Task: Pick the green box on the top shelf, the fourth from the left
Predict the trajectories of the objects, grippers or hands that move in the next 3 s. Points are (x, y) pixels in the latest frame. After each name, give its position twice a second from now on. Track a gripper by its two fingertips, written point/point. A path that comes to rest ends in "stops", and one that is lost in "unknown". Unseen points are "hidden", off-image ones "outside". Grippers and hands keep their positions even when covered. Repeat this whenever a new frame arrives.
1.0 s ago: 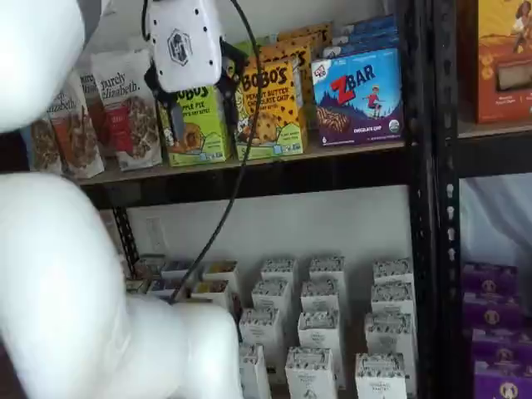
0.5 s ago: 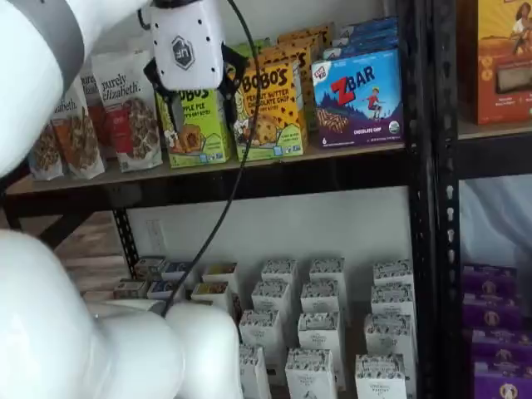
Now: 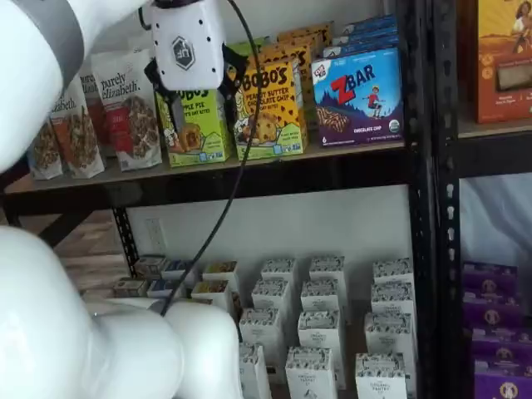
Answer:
white gripper with black fingers: (177, 132)/(232, 128) (179, 130)/(233, 126) (181, 125)/(234, 121) (181, 123)/(231, 119) (178, 115)/(226, 112) (176, 108)/(221, 104) (174, 103)/(219, 100)

